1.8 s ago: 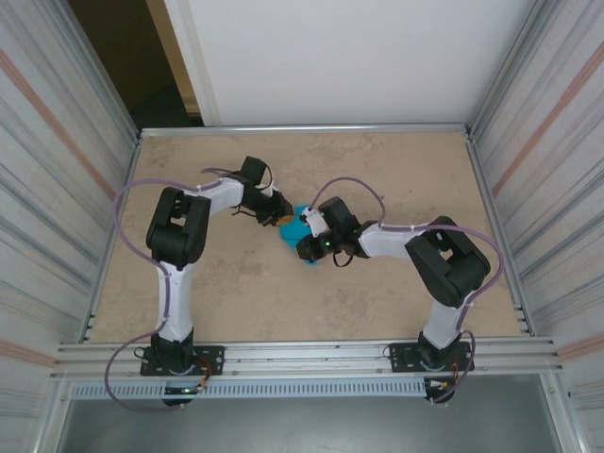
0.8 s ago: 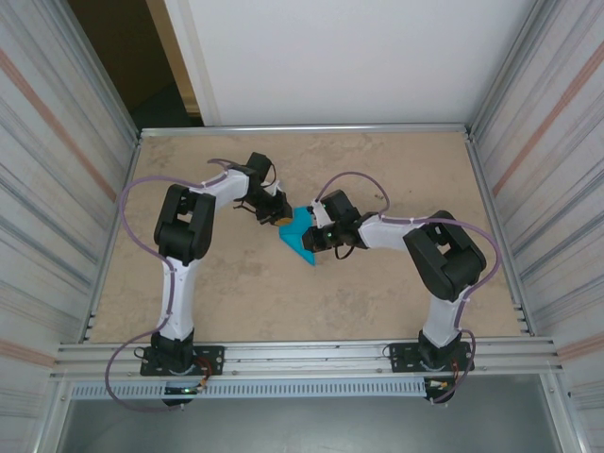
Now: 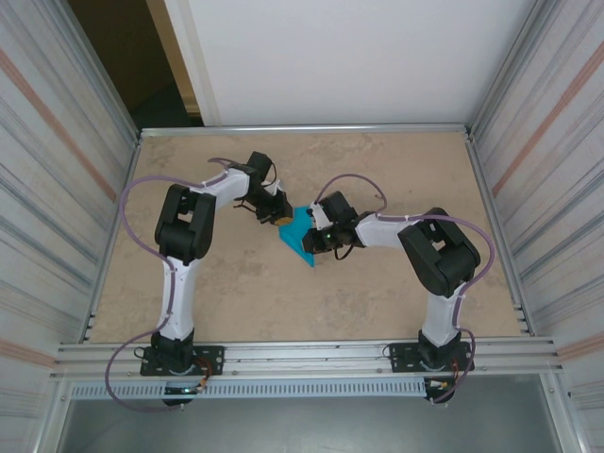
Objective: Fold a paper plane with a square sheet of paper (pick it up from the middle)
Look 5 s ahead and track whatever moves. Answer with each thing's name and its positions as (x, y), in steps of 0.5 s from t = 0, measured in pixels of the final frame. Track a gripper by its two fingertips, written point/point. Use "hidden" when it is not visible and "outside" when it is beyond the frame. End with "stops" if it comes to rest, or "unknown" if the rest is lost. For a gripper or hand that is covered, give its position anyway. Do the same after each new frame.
robot's left gripper: (290, 222)/(292, 220) (290, 221)/(293, 220) (291, 221)/(292, 220) (291, 221)/(292, 220) (291, 221)/(292, 220) (284, 210)/(289, 207) (291, 231)/(294, 228) (294, 242)/(296, 241) stops

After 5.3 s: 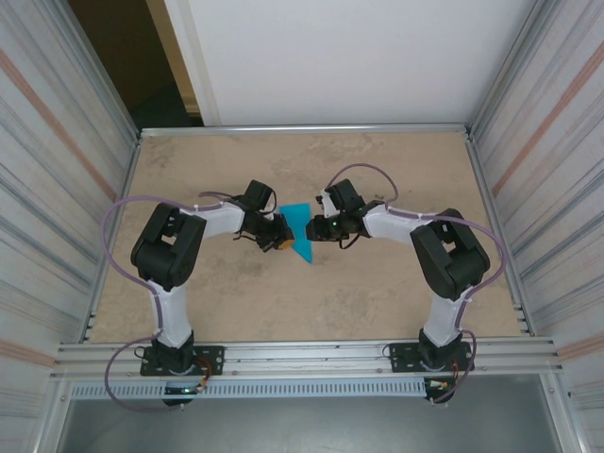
robot's left gripper: (292, 243)/(294, 242) (292, 243)/(294, 243) (293, 243)/(294, 242) (292, 240)/(294, 239) (291, 236)/(293, 235) (290, 237)/(292, 235) (290, 236)/(292, 235) (290, 236)/(292, 235) (290, 235)/(293, 233) (276, 222)/(281, 219) (267, 215)/(277, 208)
robot's right gripper: (308, 235)/(315, 235) (299, 248)/(301, 248) (298, 252)/(300, 252) (299, 252)/(300, 252) (300, 251)/(301, 251) (301, 252)/(302, 252) (315, 266)/(317, 266) (298, 244)/(299, 244) (301, 249)/(301, 249) (304, 248)/(305, 248) (302, 238)/(311, 240)

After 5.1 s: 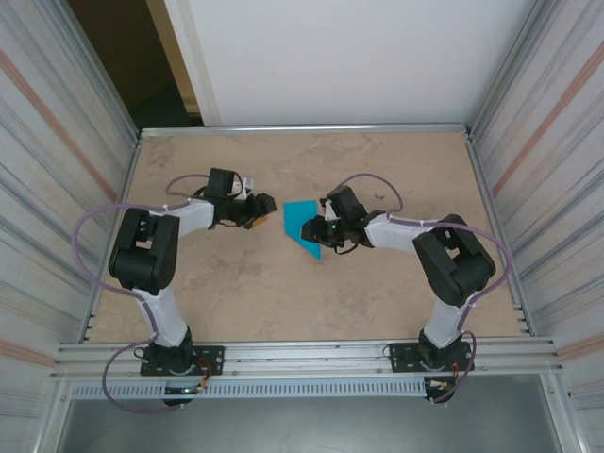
robot's left gripper: (267, 218)/(277, 209) (281, 235)/(290, 227) (288, 235)/(296, 227) (297, 234)/(303, 228) (303, 229)/(305, 227) (300, 227)/(301, 227) (298, 229)/(299, 228) (298, 228)/(300, 225) stops
robot's right gripper: (303, 235)/(312, 237) (310, 230)/(318, 233) (313, 236)/(319, 239) (316, 235)/(321, 238) (316, 231)/(321, 234) (315, 230)/(325, 229) (305, 243)/(315, 239) stops

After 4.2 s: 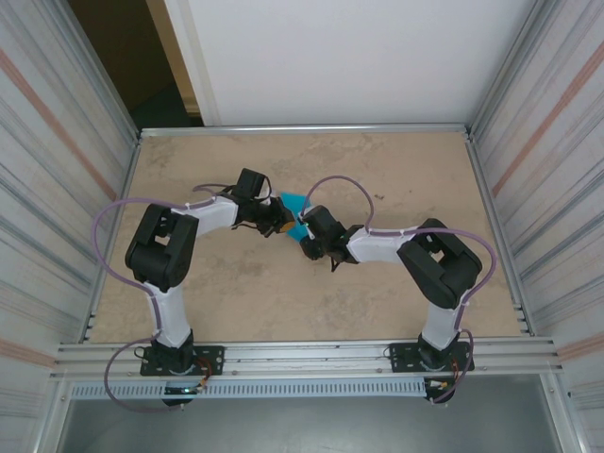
robot's left gripper: (294, 225)/(295, 223) (295, 224)/(296, 223) (295, 225)/(297, 223) (275, 215)/(284, 206) (263, 227)/(272, 215) (282, 234)/(290, 227) (293, 232)/(301, 225) (296, 232)/(304, 225) stops

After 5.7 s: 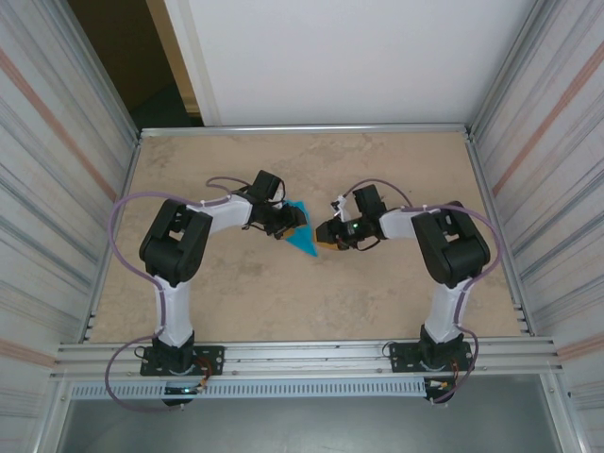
robot's left gripper: (294, 233)/(305, 226) (294, 233)/(304, 227) (294, 234)/(304, 227) (294, 234)/(304, 228) (294, 234)/(303, 228) (294, 233)/(303, 227) (290, 201)/(295, 197) (308, 220)/(310, 218) (302, 221)/(304, 219) stops
robot's right gripper: (312, 239)/(319, 243) (307, 240)/(310, 241) (304, 244)/(307, 245) stops

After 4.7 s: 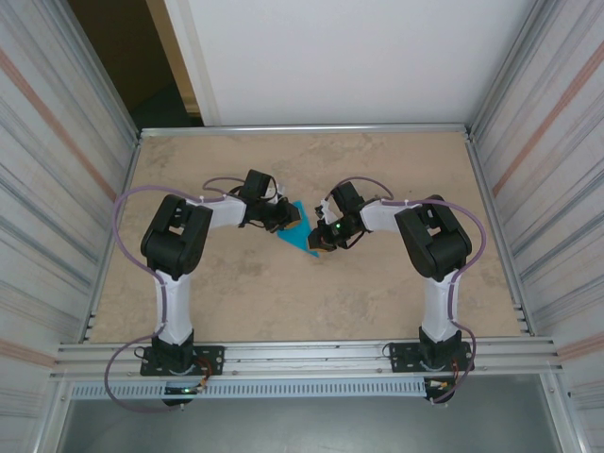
robot's left gripper: (299, 222)/(301, 220) (296, 222)/(298, 220) (294, 223)/(296, 222) (294, 223)/(296, 221) (294, 223)/(296, 221) (295, 220)/(297, 218) (302, 225)/(303, 225) (300, 228)/(301, 228) (286, 215)/(287, 215) (264, 198)/(265, 197) (296, 206)/(297, 206)
robot's right gripper: (308, 248)/(309, 249) (308, 248)/(309, 248) (305, 245)/(310, 246) (303, 225)/(305, 225) (302, 236)/(304, 236) stops

